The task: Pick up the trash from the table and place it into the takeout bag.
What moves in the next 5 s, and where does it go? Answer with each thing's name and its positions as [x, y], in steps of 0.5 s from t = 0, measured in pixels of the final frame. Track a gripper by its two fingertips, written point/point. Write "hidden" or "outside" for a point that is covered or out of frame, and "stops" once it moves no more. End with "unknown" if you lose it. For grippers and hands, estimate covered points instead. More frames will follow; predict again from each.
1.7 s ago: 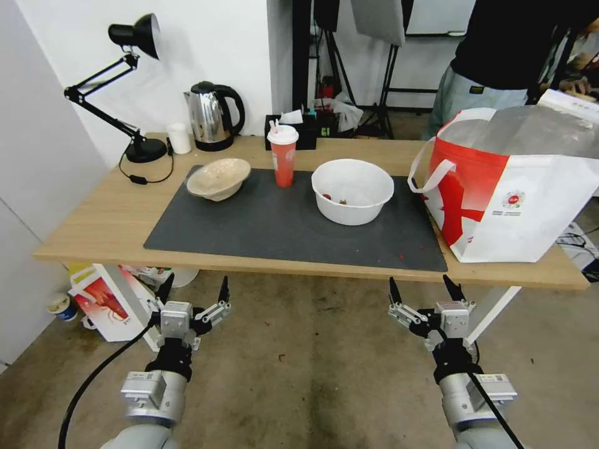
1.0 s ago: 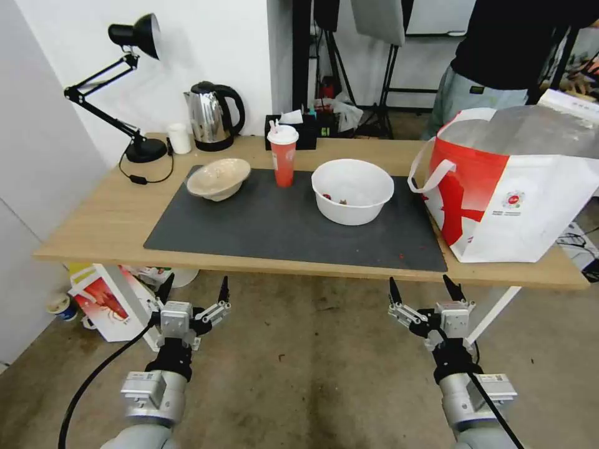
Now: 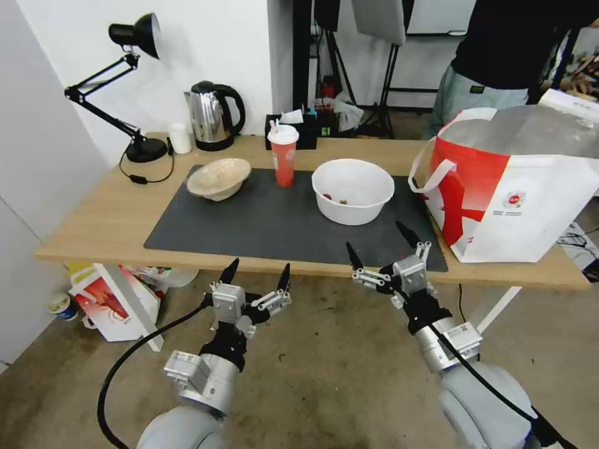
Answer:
robot's left gripper: [240, 262]/[288, 266] [234, 272]/[282, 276] [230, 279]/[276, 281] [224, 282]/[271, 282] stops
robot's right gripper: [396, 222]/[348, 243] [428, 182]/[375, 202] [400, 133]/[354, 157] [354, 151]/[319, 175] [339, 160]/[307, 183] [346, 161]/[314, 180] [342, 175]/[310, 194] [343, 186]/[313, 205] stops

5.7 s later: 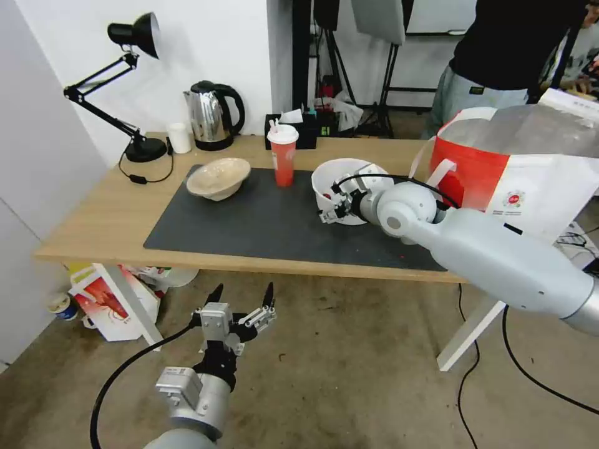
white plastic bowl: [352, 191] [352, 191] [358, 190] [361, 188] [359, 180] [359, 151] [362, 100] [367, 60] [397, 51] [438, 65] [480, 83]
robot's left gripper: [224, 287]/[271, 285] [222, 286]/[269, 285] [220, 285]/[267, 283] [218, 284]/[265, 281] [215, 283]/[263, 280] [212, 282]/[260, 279] [209, 281]/[257, 277] [201, 280]/[250, 275] [203, 280]/[251, 275] [208, 280]/[256, 276] [211, 281]/[259, 277]
robot's right gripper: [348, 195]/[318, 212] [342, 195]/[321, 207] [332, 199]/[328, 200] [330, 196]/[330, 196] [329, 184]/[329, 184] [328, 140]/[328, 140] [332, 94]/[332, 94] [335, 42]/[335, 42] [367, 27]/[367, 27] [406, 49]/[406, 49] [446, 59]/[446, 59]

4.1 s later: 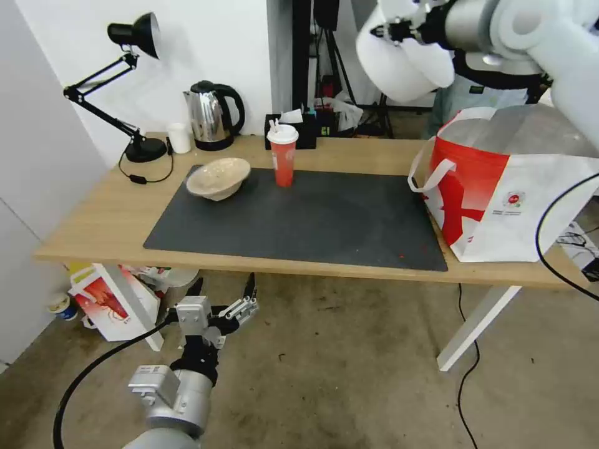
white plastic bowl: [404, 51] [446, 68] [489, 86] [506, 119] [503, 140] [489, 162] [483, 171] stops
robot's left gripper: [204, 280]/[252, 275] [208, 280]/[257, 276] [212, 281]/[260, 278] [217, 282]/[265, 279] [218, 284]/[265, 281] [217, 284]/[264, 281] [216, 283]/[263, 280] [215, 283]/[263, 280] [214, 284]/[262, 280] [207, 283]/[255, 278] [194, 273]/[243, 269]
robot's right gripper: [374, 30]/[374, 30] [409, 51]/[409, 51] [451, 62]/[451, 62] [478, 99]/[478, 99] [475, 121]/[475, 121] [483, 119]/[464, 122] [497, 114]/[456, 121] [511, 100]/[464, 107] [518, 56]/[465, 65] [520, 77]/[457, 77] [532, 172]/[459, 167]

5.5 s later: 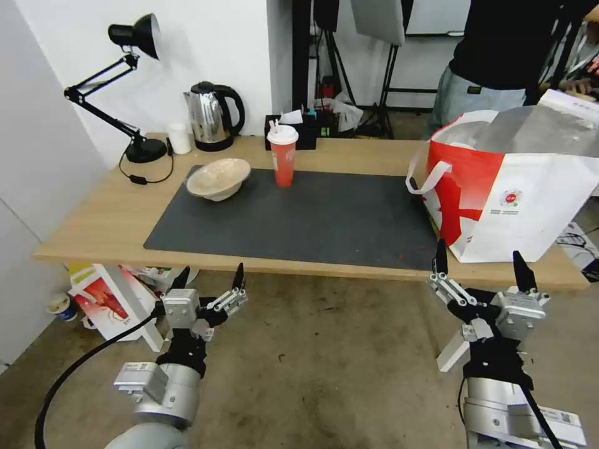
robot's left gripper: [190, 269]/[241, 266] [188, 267]/[239, 264] [185, 269]/[236, 265] [185, 269]/[236, 266] [186, 270]/[236, 266] [185, 271]/[236, 267] [186, 272]/[236, 268] [179, 270]/[230, 265] [180, 273]/[231, 268] stops
robot's right gripper: [512, 253]/[441, 241] [467, 282]/[407, 272] [445, 294]/[387, 289] [433, 294]/[378, 292] [434, 288]/[379, 285] [436, 288]/[381, 283] [434, 291]/[380, 287] [398, 233]/[349, 243] [366, 189]/[324, 199] [340, 159]/[302, 167] [323, 153]/[286, 162]

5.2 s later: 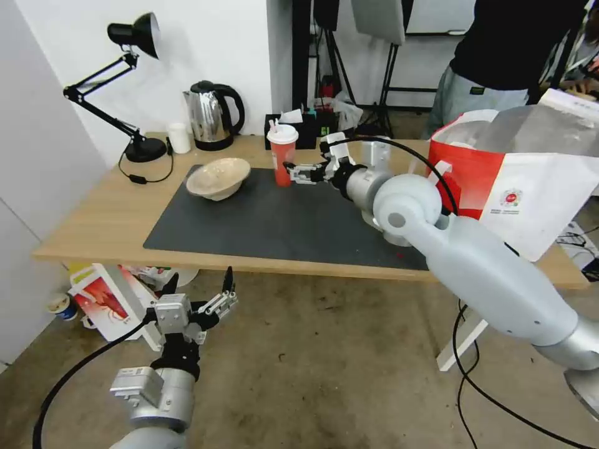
red cup with white lid: [283, 154] [283, 154] [283, 154] [283, 154] [283, 154] [283, 154] [283, 154] [284, 149] [311, 126] [378, 84] [463, 49]
robot's right gripper: [321, 154]/[284, 163] [323, 143]/[287, 150] [311, 147]/[279, 152] [305, 147]/[274, 152] [302, 145]/[271, 149] [302, 146]/[272, 150] [293, 149]/[265, 154] [291, 148]/[276, 150] [299, 130]/[295, 131] [369, 86]/[366, 86] [466, 49]/[462, 49]

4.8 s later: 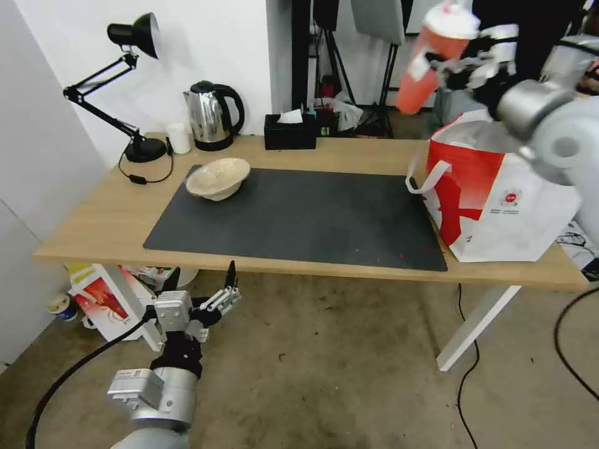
red cup with white lid: [434, 55] [505, 39] [547, 60] [533, 94] [524, 124] [519, 166] hidden hidden hidden hidden hidden
robot's right gripper: [432, 55]/[428, 55] [508, 41]/[504, 41] [546, 61]/[542, 62] [531, 92]/[521, 94] [551, 98]/[511, 105] [572, 98]/[513, 109] [583, 89]/[520, 103] [553, 55]/[496, 61] [500, 82]/[444, 81] [477, 190]/[413, 193] [466, 230]/[406, 230]

